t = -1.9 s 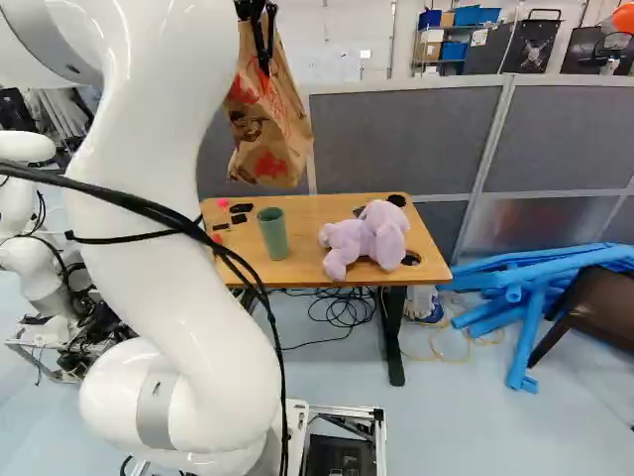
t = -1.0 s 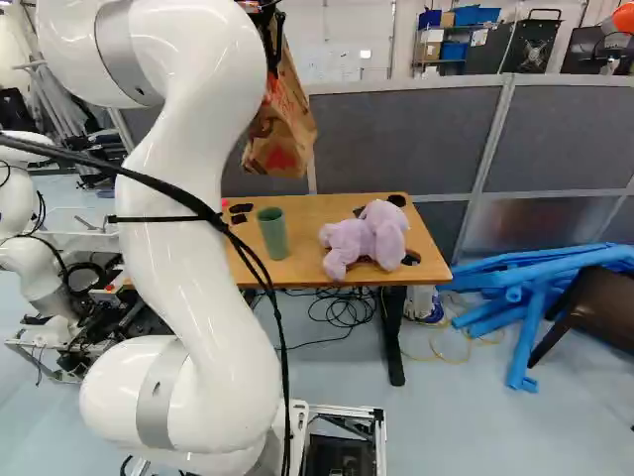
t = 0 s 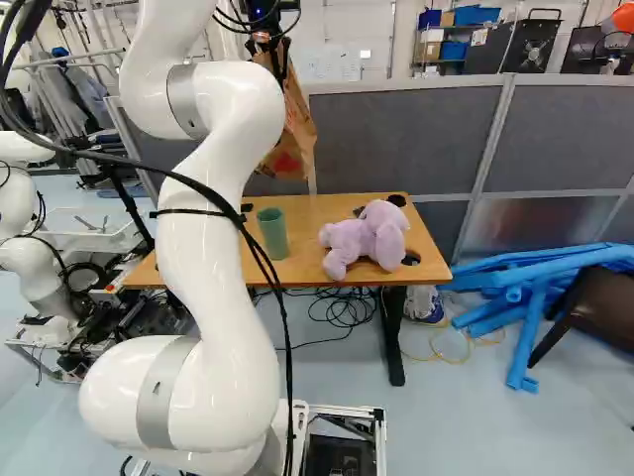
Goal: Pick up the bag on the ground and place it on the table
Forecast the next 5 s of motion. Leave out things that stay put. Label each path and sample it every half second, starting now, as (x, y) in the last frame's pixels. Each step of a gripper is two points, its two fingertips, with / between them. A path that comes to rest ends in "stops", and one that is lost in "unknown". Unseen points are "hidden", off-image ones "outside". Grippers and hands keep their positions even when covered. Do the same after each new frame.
brown paper bag: (278, 118) (281, 132) (283, 143) (286, 154) (288, 166) (291, 178) (292, 183) (293, 188) (294, 192) stops
black gripper with orange fingertips: (278, 104)/(282, 104) (281, 117)/(285, 117) (284, 129)/(288, 129) (287, 140)/(291, 140) (290, 151)/(294, 151) (292, 162)/(296, 162) (288, 166)/(300, 165) (284, 169)/(304, 168) (275, 171)/(311, 168) (269, 160)/(313, 158) (267, 150)/(312, 148)

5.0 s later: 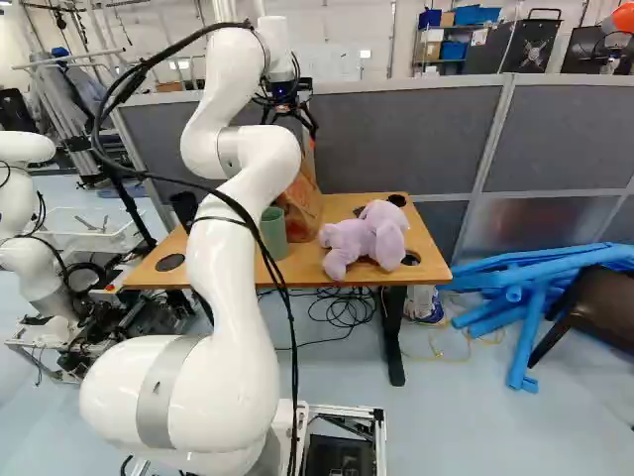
brown paper bag: (294, 194) (294, 194) (294, 194) (294, 194) (294, 194) (295, 193) (298, 185) (301, 177) (303, 171) (305, 166) (305, 166)
black gripper with orange fingertips: (267, 150)/(312, 148) (265, 139)/(311, 137) (263, 129)/(310, 128) (263, 123)/(310, 123) (262, 118)/(309, 117) stops

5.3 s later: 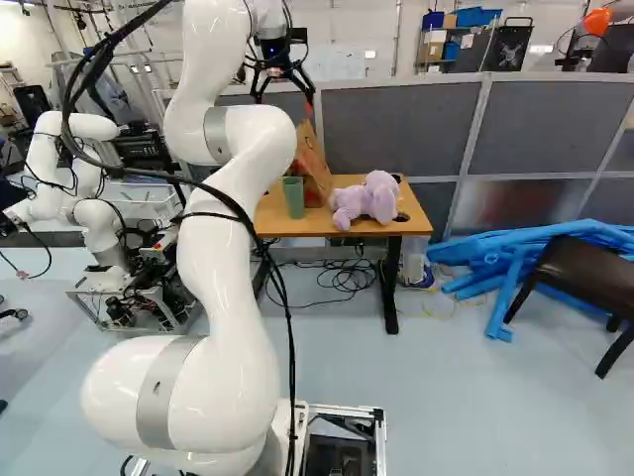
black gripper with orange fingertips: (262, 115)/(309, 114) (263, 117)/(310, 116) (266, 120)/(312, 119) (271, 125)/(314, 123) (273, 133)/(316, 130) (275, 143)/(319, 140) (275, 157)/(322, 154) (273, 174)/(322, 171) (270, 191)/(321, 189) (267, 205)/(320, 203) (265, 216)/(320, 213)

